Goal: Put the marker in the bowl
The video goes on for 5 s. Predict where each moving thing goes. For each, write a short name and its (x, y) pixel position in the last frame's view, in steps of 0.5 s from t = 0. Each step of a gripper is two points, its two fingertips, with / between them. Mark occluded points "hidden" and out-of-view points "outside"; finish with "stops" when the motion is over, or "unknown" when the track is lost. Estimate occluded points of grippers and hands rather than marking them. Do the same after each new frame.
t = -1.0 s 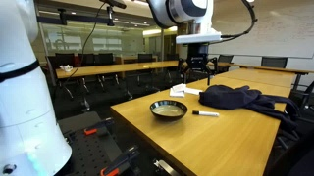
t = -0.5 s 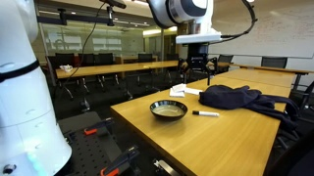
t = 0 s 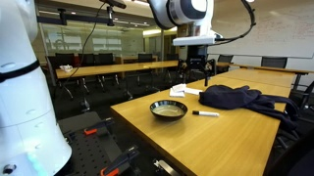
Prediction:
white marker with black cap: (206, 113) (206, 113) (206, 113) (206, 113) (206, 113) (206, 112) (206, 111) (200, 103) (182, 94) (163, 94) (164, 101)
gripper: (206, 86)/(185, 84) (199, 96)/(186, 90) (204, 106)/(196, 99) (210, 111)/(206, 103) (210, 113)/(209, 108) (212, 114)/(211, 112) (213, 113)/(212, 111) (206, 105)/(205, 103) (189, 95)/(189, 94) (170, 95)/(170, 95) (172, 101)/(171, 100)

